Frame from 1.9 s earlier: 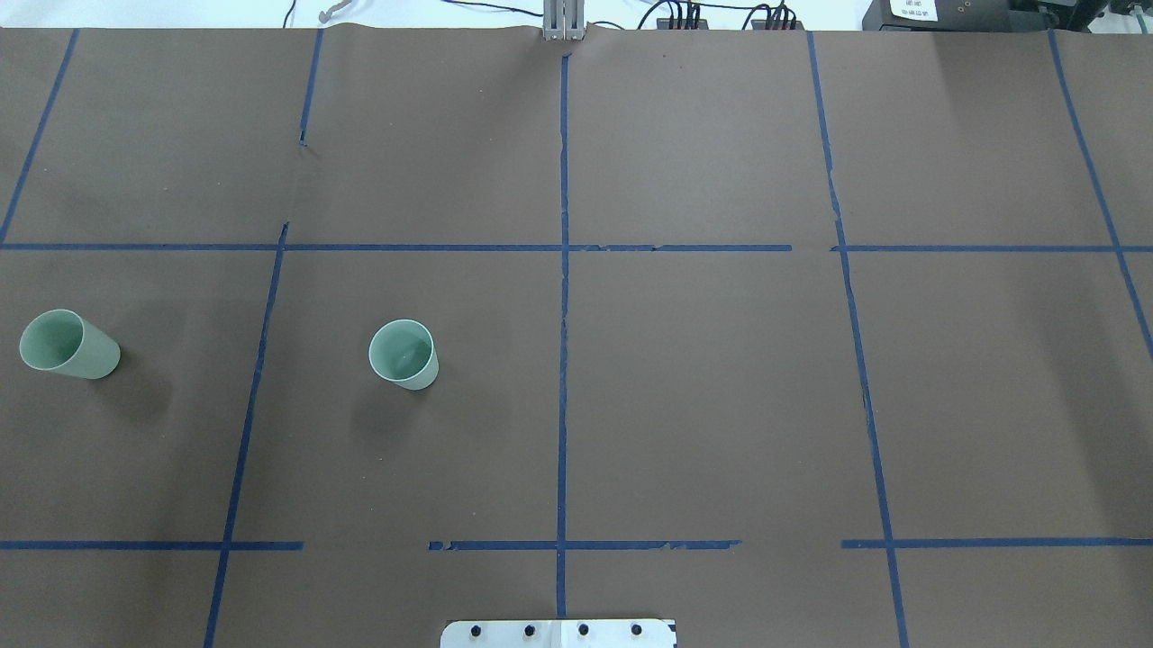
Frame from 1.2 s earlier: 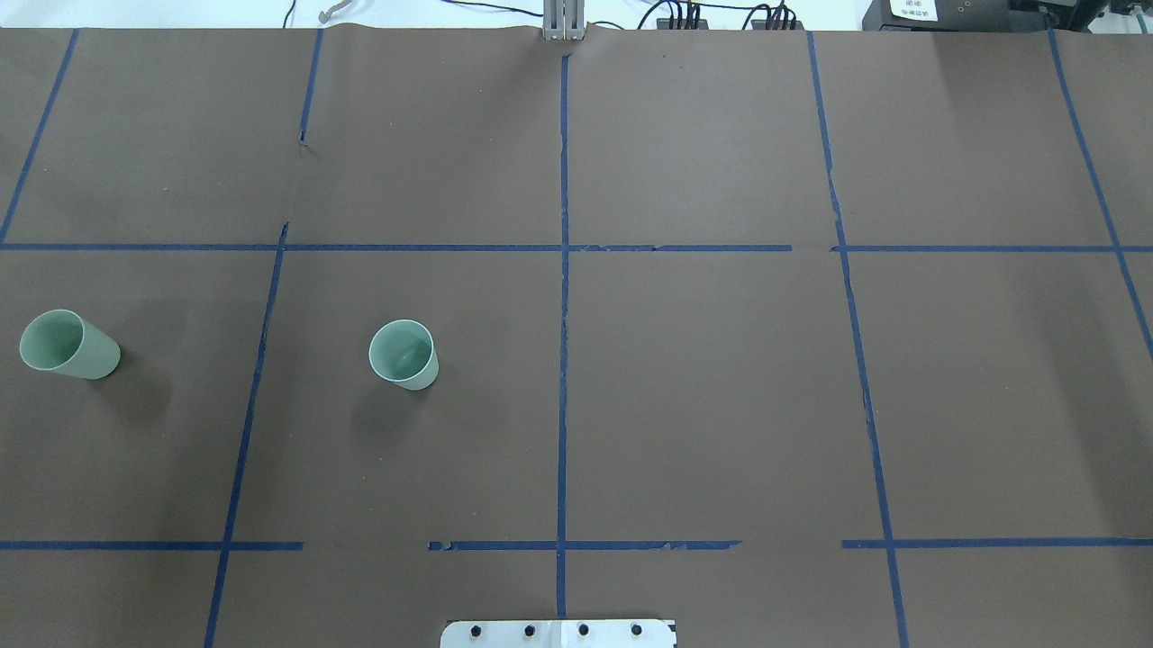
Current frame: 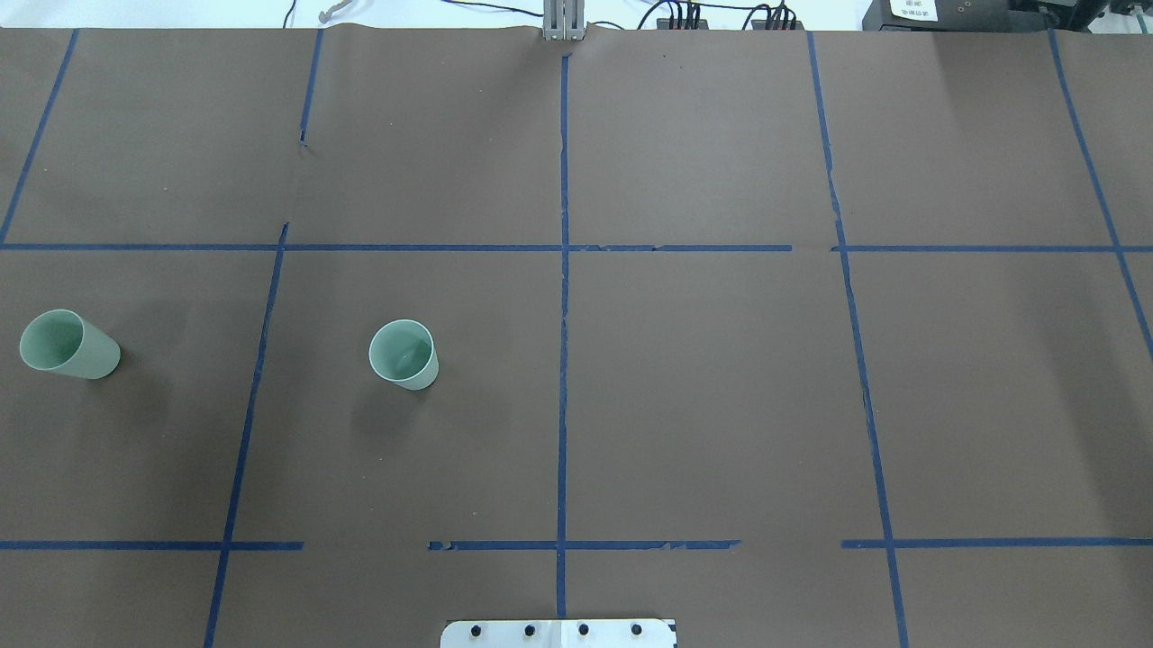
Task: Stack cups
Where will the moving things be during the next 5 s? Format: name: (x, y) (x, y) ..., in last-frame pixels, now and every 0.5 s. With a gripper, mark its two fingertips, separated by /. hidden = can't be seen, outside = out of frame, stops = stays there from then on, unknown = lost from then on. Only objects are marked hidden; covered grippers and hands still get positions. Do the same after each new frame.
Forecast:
mint green cup: (70, 344) (70, 344) (70, 344) (70, 344) (72, 345) (92, 327) (164, 266) (253, 259) (342, 286) (389, 306) (386, 320)
black robot gripper: outside (16, 285)/(0, 303) (43, 316)/(0, 336) (43, 336)/(7, 346) (42, 342)/(27, 351) (60, 325)/(48, 334) (132, 266)/(118, 275) (223, 260)/(209, 270) (315, 290)/(302, 300) (364, 312)/(351, 323) (360, 325)/(348, 336)

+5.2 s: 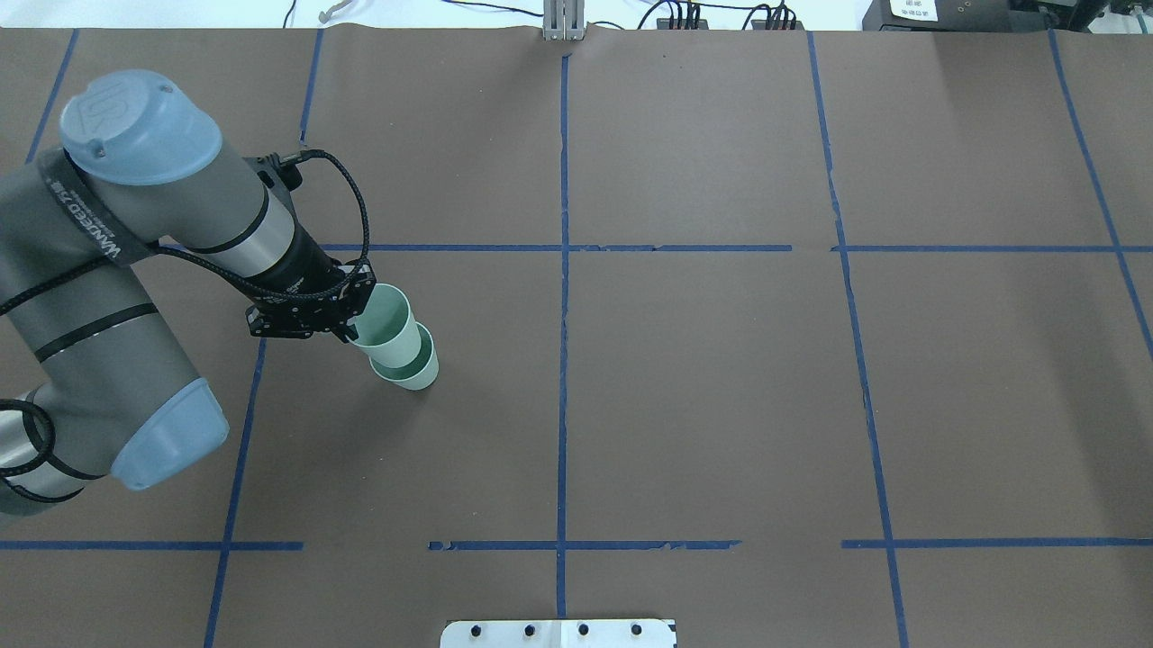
mint green cup: (384, 326) (389, 334) (394, 341) (400, 349) stops
black robot gripper: (358, 331)/(346, 342) (361, 323)/(325, 341) (364, 316)/(304, 340) (367, 308)/(284, 338) outside outside outside outside outside outside outside

